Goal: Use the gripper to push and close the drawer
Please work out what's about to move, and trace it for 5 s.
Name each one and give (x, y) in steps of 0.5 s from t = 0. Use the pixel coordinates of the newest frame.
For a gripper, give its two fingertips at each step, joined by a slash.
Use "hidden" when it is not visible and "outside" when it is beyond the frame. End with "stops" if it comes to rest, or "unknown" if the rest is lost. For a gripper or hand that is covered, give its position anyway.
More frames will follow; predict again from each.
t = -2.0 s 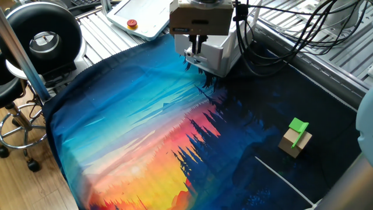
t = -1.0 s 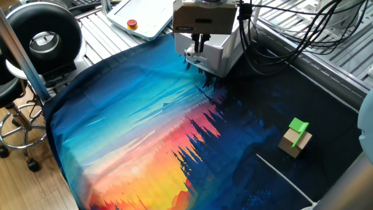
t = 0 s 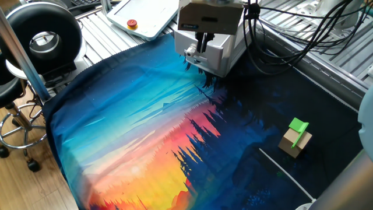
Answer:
gripper: (201, 50)/(203, 51) (206, 50)/(208, 50) (213, 50)/(216, 50) (216, 49)/(219, 49) (214, 51)/(217, 51) (210, 53)/(212, 53) (204, 55)/(206, 55) (198, 54)/(200, 54) (198, 51)/(200, 51) (201, 49)/(203, 49) (206, 49)/(208, 49)

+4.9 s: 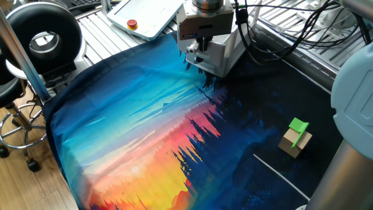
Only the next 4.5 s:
white plastic drawer: (213, 31) (217, 28) (220, 25) (222, 24) (224, 23) stops
gripper: (204, 49)/(206, 49) (208, 48)/(210, 48) (214, 47)/(216, 47) (220, 46)/(222, 45) (225, 45)/(227, 44) (226, 44)/(228, 43) (218, 50)/(221, 50) (214, 47)/(216, 47) (206, 43)/(208, 43) (201, 41)/(203, 40)

